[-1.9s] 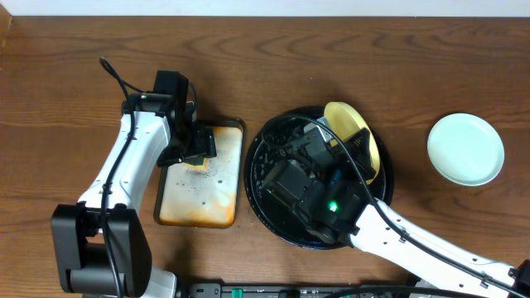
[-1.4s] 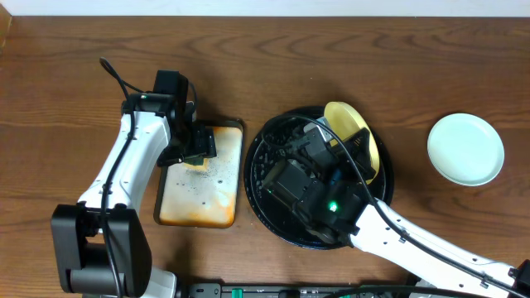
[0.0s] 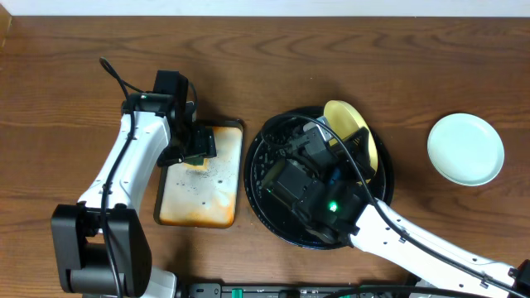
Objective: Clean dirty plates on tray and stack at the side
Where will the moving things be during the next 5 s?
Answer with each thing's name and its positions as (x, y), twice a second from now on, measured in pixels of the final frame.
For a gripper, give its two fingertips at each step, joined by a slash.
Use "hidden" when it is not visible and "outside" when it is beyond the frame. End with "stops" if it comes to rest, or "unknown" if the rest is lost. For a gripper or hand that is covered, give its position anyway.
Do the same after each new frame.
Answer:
yellow plate: (350, 142) (352, 141) (356, 138) (420, 151) (449, 190) (478, 228) (480, 233) (474, 238) (474, 209) (466, 147) (467, 146)
robot's right gripper: (364, 131)/(364, 131) (362, 131)/(362, 131) (390, 129)/(390, 129) (486, 148)/(486, 148) (503, 157)/(504, 158) (456, 178)/(468, 187) (442, 199)/(453, 208) (443, 208)/(443, 208) (460, 177)/(460, 177) (454, 123)/(455, 124) (437, 115)/(449, 122)

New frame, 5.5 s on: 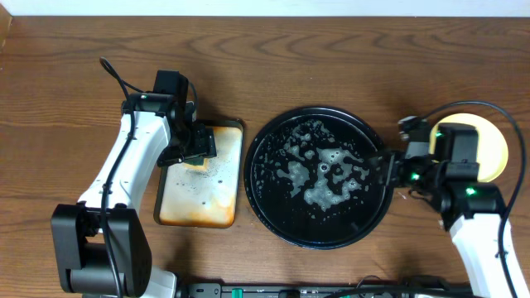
robot's left gripper: (182, 155)/(212, 150) (182, 155)/(212, 150) (182, 155)/(212, 150) (182, 155)/(212, 149) (182, 155)/(212, 149) (182, 155)/(213, 149) (182, 155)/(213, 149) (192, 149)/(223, 147) (157, 142)/(195, 142) (142, 170)/(181, 169) (154, 175)/(189, 173)
robot's right gripper: (365, 157)/(378, 157) (319, 172)/(351, 152) (328, 177)/(362, 155) (372, 175)/(418, 162) (374, 174)/(419, 166) stops

